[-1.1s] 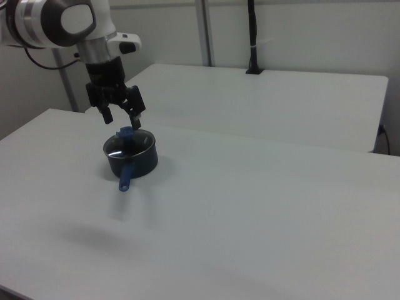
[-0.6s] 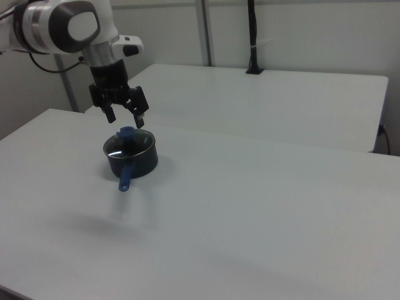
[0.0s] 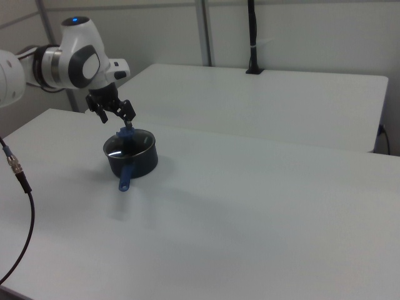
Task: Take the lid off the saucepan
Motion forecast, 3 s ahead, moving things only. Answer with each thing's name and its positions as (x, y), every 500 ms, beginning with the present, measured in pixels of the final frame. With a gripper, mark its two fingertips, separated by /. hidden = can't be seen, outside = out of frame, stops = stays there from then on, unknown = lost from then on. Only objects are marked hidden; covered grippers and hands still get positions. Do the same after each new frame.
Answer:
glass lid with blue knob: (129, 143) (129, 143) (134, 141) (149, 134) (172, 179) (173, 200) (166, 211)
gripper: (129, 128)/(107, 122) (136, 133)/(114, 129) (134, 136)/(120, 134) (150, 125)/(136, 122) (188, 170)/(171, 167) (173, 200)/(155, 197) (177, 190)/(150, 186)

